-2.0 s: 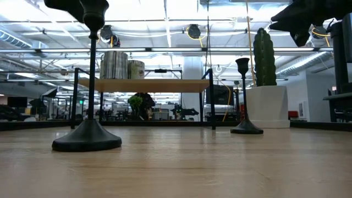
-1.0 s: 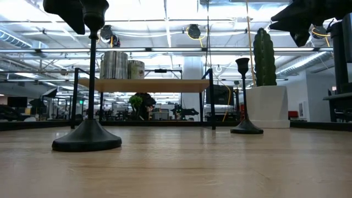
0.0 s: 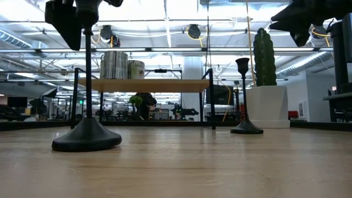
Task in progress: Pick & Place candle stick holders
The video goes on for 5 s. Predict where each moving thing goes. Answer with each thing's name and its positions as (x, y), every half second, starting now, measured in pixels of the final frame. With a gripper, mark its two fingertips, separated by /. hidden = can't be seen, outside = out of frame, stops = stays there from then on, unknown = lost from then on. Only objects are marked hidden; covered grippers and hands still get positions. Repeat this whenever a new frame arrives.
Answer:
black candlestick holder: (88, 76) (86, 76) (85, 69) (147, 35) (176, 24) (172, 34) (168, 43) (167, 46) (168, 43) (172, 37) (177, 32)
robot's left gripper: (76, 51)/(88, 18) (80, 43)/(85, 28) (77, 31)/(77, 28) outside outside outside (161, 20)/(162, 20) (158, 29)/(158, 28) (157, 25)/(158, 25) (160, 18)/(161, 17) (163, 11)/(163, 10)
robot's right gripper: (271, 18)/(269, 25) (271, 18)/(269, 25) (271, 18)/(269, 25) (271, 18)/(269, 25) (271, 18)/(269, 25) (271, 19)/(269, 25) (271, 19)/(269, 25) (270, 17)/(269, 23) (250, 10)/(250, 15) (224, 5)/(225, 9) outside/(200, 5)

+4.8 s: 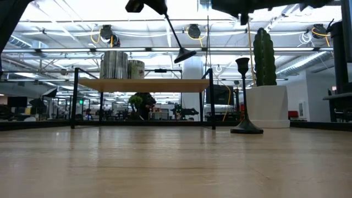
black candlestick holder: (176, 33) (178, 31) (179, 30) (181, 28) (187, 26) (190, 27) (191, 26) (193, 25) stops
robot's left gripper: (162, 13)/(163, 12) (163, 10)/(163, 9) (163, 10)/(163, 9) (163, 9)/(163, 8) (169, 2)/(170, 1) (173, 5)/(173, 4) (172, 5)/(173, 5) (172, 6)/(174, 4) (171, 5)/(172, 4) stops
robot's right gripper: (210, 3)/(211, 7) outside/(188, 8) (170, 6)/(173, 14) (167, 5)/(170, 12) (167, 5)/(169, 12) stops

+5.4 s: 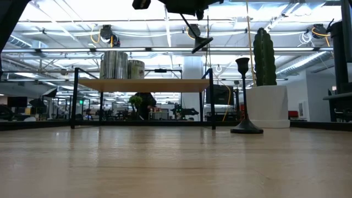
black candlestick holder: (189, 24) (188, 24) (188, 24) (187, 23) (186, 24) (183, 26) (182, 37) (182, 54) (183, 60) (185, 62) (186, 63)
robot's left gripper: (169, 3)/(169, 3) (169, 3)/(170, 2) (170, 3)/(171, 1) (170, 6)/outside (163, 6)/outside outside outside outside outside (114, 1)/outside (107, 11)/outside
robot's right gripper: (168, 7)/(168, 10) (168, 8)/(168, 9) (168, 8)/(168, 9) (168, 8)/(168, 9) (168, 9)/(169, 10) (171, 6)/(172, 6) (171, 28)/(171, 28) (173, 45)/(174, 45) (175, 49)/(176, 50) (177, 53)/(178, 53) (178, 54)/(178, 54)

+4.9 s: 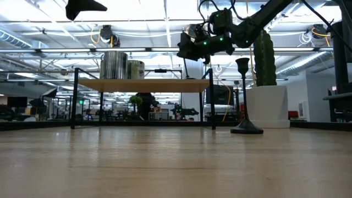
robot's left gripper: (108, 9)/outside (107, 12)/outside (106, 15)/(107, 1) (106, 15)/(107, 1) (106, 15)/(107, 2) (104, 17)/(106, 5) stops
robot's right gripper: (178, 54)/(178, 54) (177, 53)/(178, 54) (177, 53)/(178, 54) (177, 53)/(177, 54) (178, 55)/(178, 56) (177, 56)/(179, 58) (176, 55)/(180, 58) (175, 54)/(181, 58) (175, 48)/(182, 53) (175, 43)/(183, 49) (180, 23)/(187, 29)

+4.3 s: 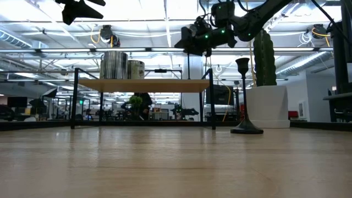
robot's right gripper: (175, 45)/(183, 50) (176, 34)/(184, 40) (182, 3)/(189, 10) outside/(199, 4) outside outside outside/(253, 10) outside/(250, 15) outside/(249, 18) (259, 18)/(252, 43) (255, 23)/(252, 47)

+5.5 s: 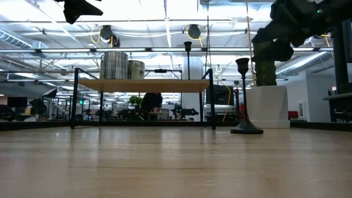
black candlestick holder: (245, 97) (245, 97) (245, 97) (245, 97) (243, 94) (238, 88) (232, 81) (220, 37) (209, 12) (195, 12) (180, 24)
robot's right gripper: (253, 40)/(252, 58) (249, 54)/(251, 67) (238, 58)/(242, 70) (233, 60)/(239, 71) (234, 61)/(238, 69) (235, 63)/(237, 68) (229, 47)/(231, 53) (230, 3)/(231, 12) outside outside outside/(179, 3)

